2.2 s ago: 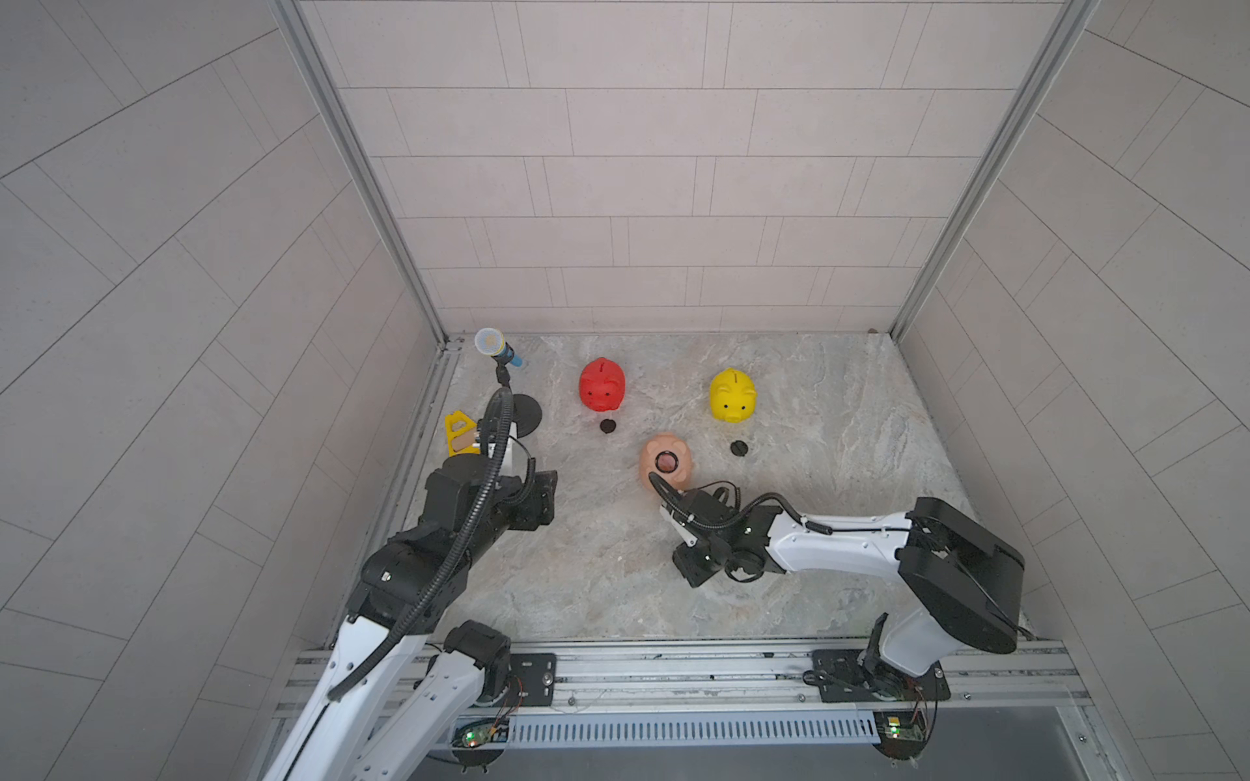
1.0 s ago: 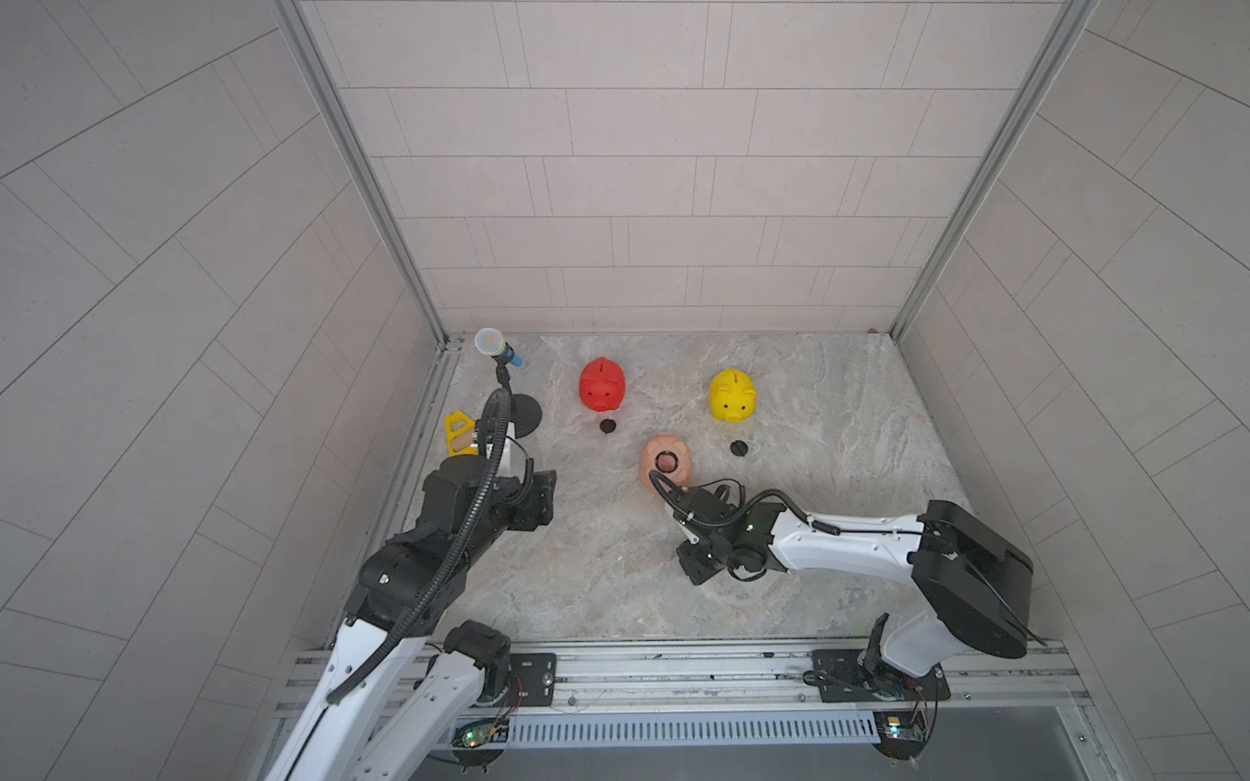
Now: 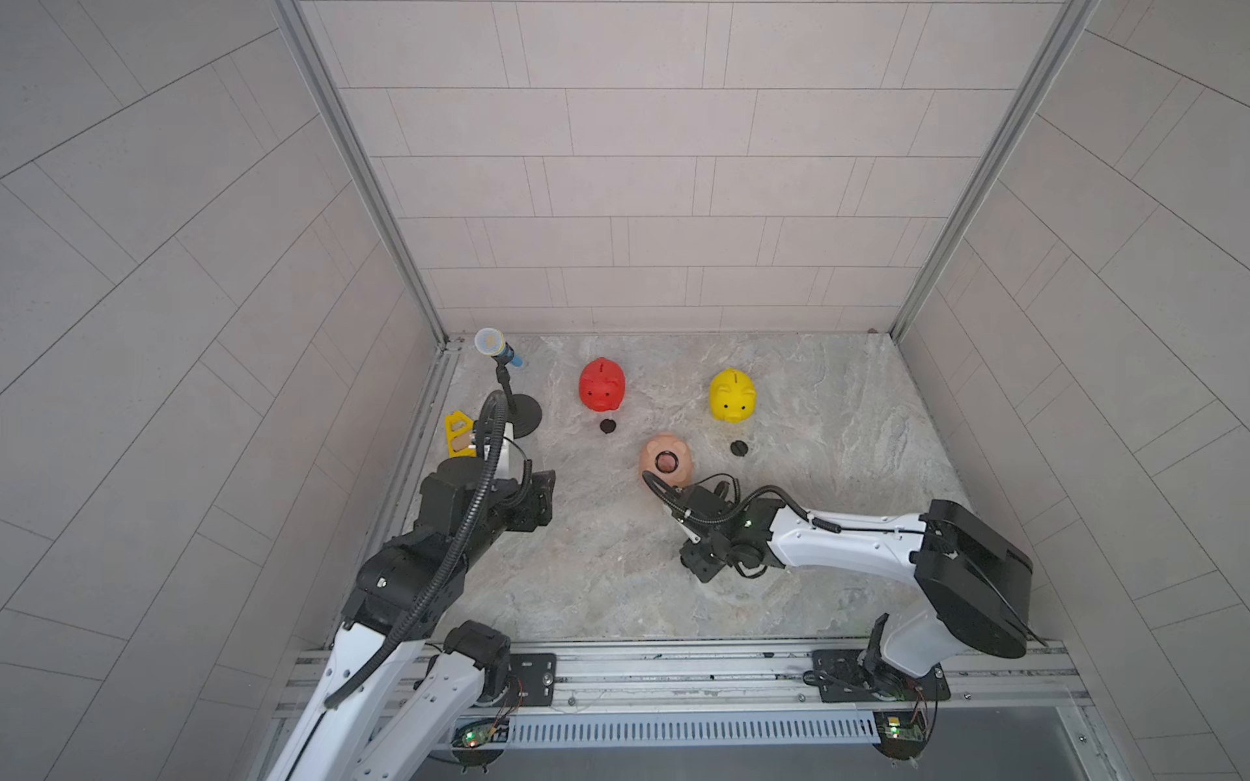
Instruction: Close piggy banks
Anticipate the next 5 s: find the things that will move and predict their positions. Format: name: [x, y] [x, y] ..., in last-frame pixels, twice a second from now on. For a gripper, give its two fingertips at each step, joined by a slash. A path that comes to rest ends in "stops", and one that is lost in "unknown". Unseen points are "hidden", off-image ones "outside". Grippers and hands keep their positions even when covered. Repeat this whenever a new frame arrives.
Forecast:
right gripper: [684, 556]/[697, 543] [682, 555]/[695, 541] [681, 553]/[693, 541] [680, 553]/[691, 541] [680, 553]/[691, 541] [680, 553]/[691, 541] [678, 553]/[690, 542] [676, 554]/[688, 543] [676, 555]/[687, 543] [684, 555]/[696, 543] [706, 544]/[718, 533]

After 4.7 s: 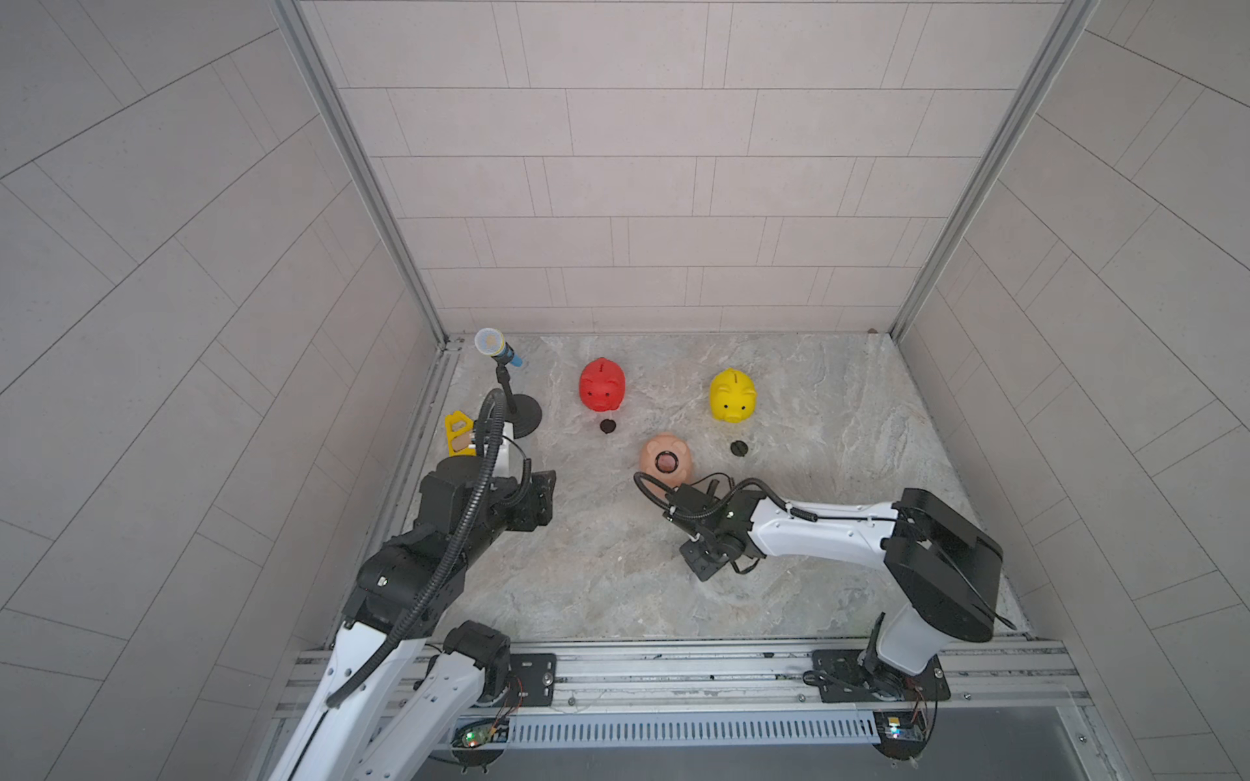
black round plug: hidden hidden hidden hidden [741, 490] [736, 490] [711, 477] [684, 463] [668, 459] hidden hidden
left gripper: [555, 476]/[551, 514] [555, 476]/[551, 514] [559, 476]/[554, 513] [568, 475]/[562, 512] [579, 470]/[571, 507] [591, 450]/[583, 482] [602, 419]/[597, 447] [608, 404]/[605, 428] stops
right gripper: [689, 555]/[701, 543] [716, 537]/[729, 527] [734, 522]/[747, 511] [737, 509]/[749, 495] [739, 498]/[749, 482] [734, 498]/[744, 482] [709, 485]/[720, 469] [680, 471]/[692, 456] [665, 467]/[676, 453] stops

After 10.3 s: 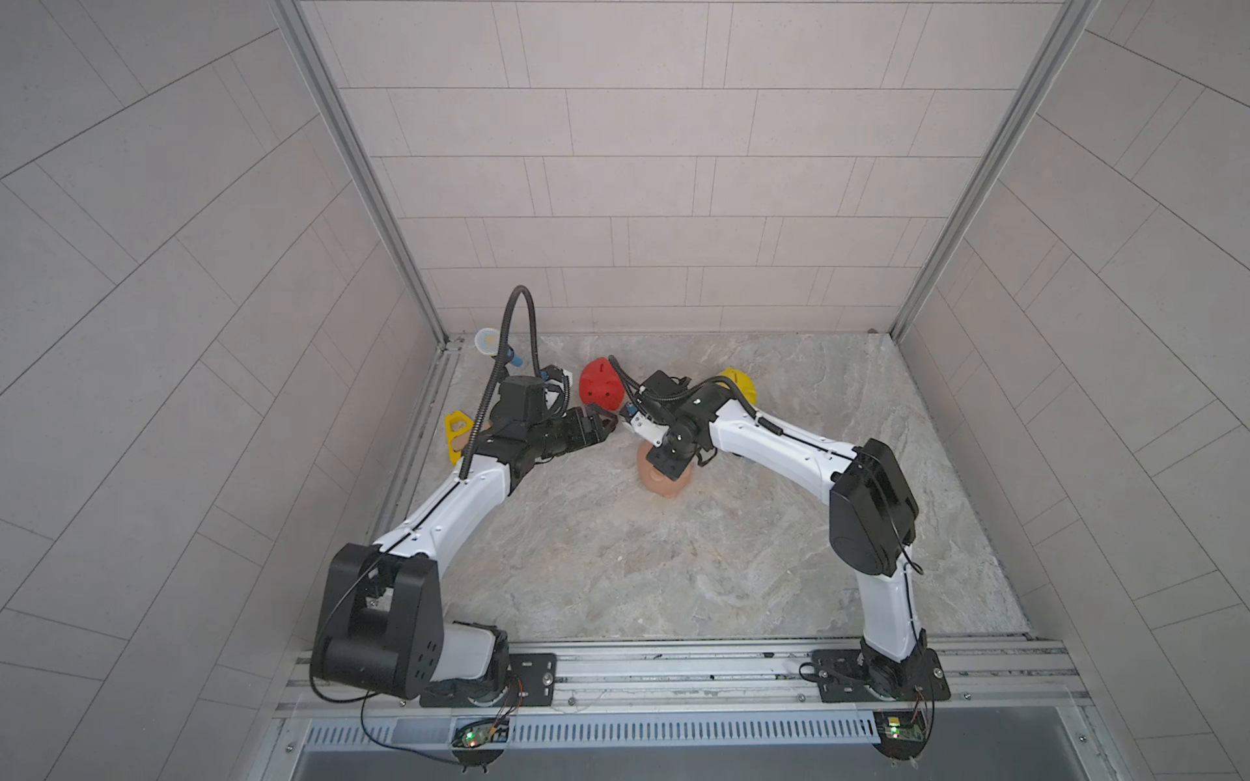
left gripper: [615, 414]/[611, 432] [618, 421]/[616, 437] [629, 425]/[627, 446] [638, 430]/[636, 452] [644, 433]/[642, 457] stops

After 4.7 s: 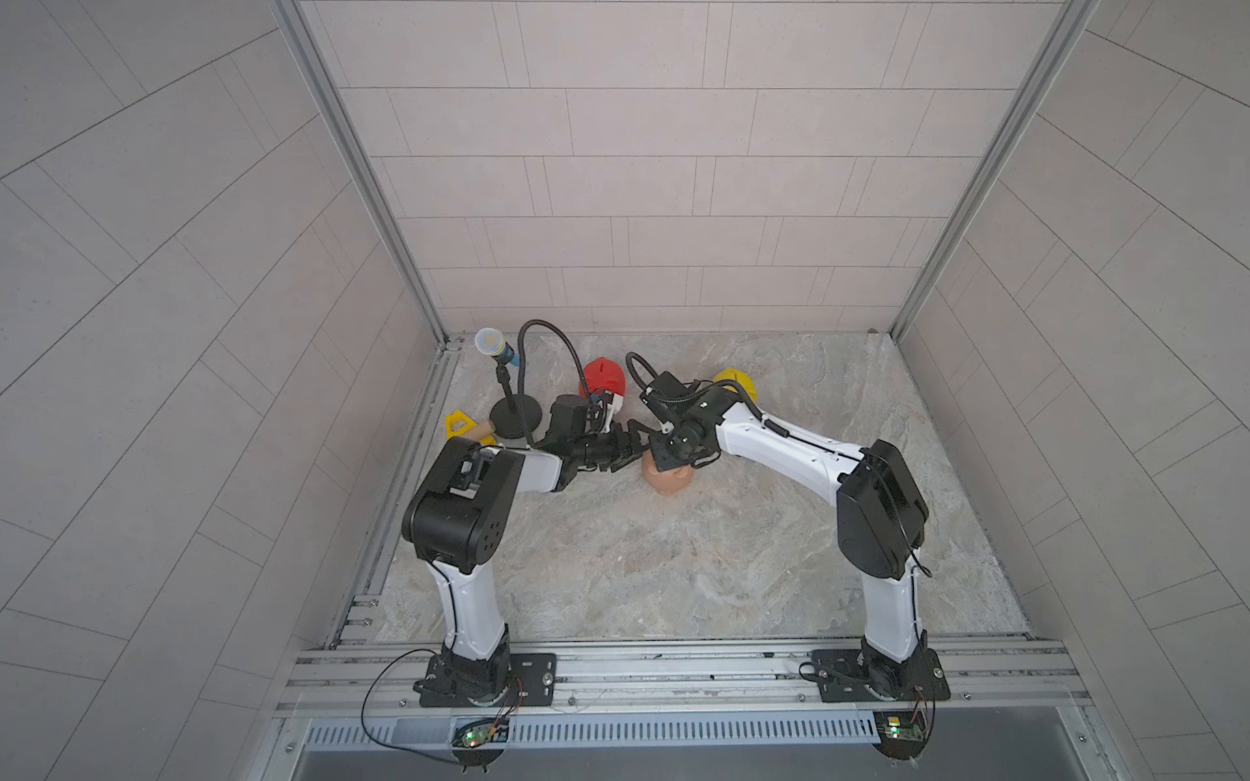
right gripper: [660, 459]/[678, 455] [660, 457]/[678, 457] [660, 457]/[678, 458] [660, 457]/[678, 459] [663, 458]/[683, 460] [663, 457]/[688, 459] [666, 453]/[693, 455] [690, 451]/[715, 450] [734, 471]/[754, 466] [757, 480]/[774, 473] [754, 476]/[771, 469]

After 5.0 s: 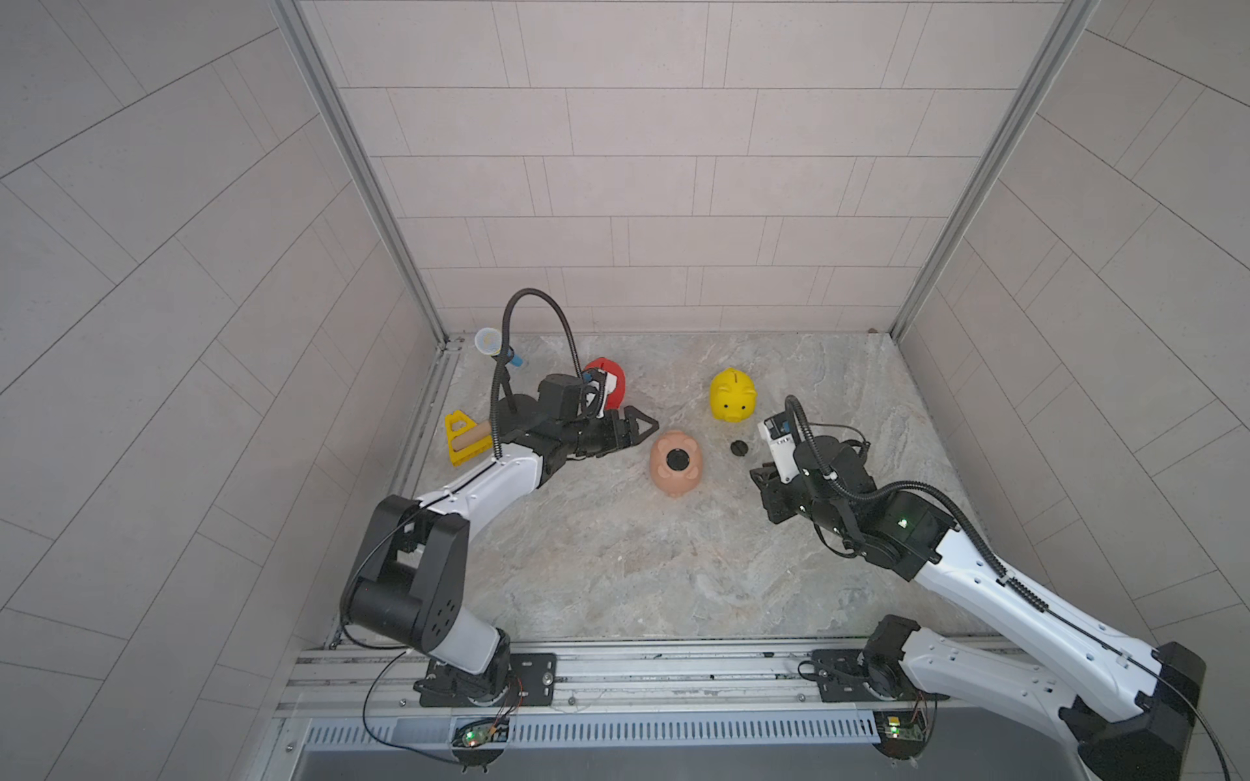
red piggy bank: [602, 385] [602, 385] [602, 385] [602, 385] [602, 385] [602, 388] [603, 397] [603, 406] [598, 431] [586, 463] [582, 481]
black round plug: hidden hidden [607, 426] [607, 426] [607, 426] [607, 428] [606, 432] [606, 437] [596, 459] [583, 491] [580, 510]
left gripper: [658, 422]/[654, 430] [619, 416]/[615, 443] [629, 402]/[608, 413] [629, 383]/[600, 385] [624, 364]/[593, 364] [628, 365]/[595, 365] [627, 374]/[593, 375] [626, 383]/[591, 385] [619, 407]/[580, 410] [608, 436]/[565, 441] [604, 453]/[558, 461]

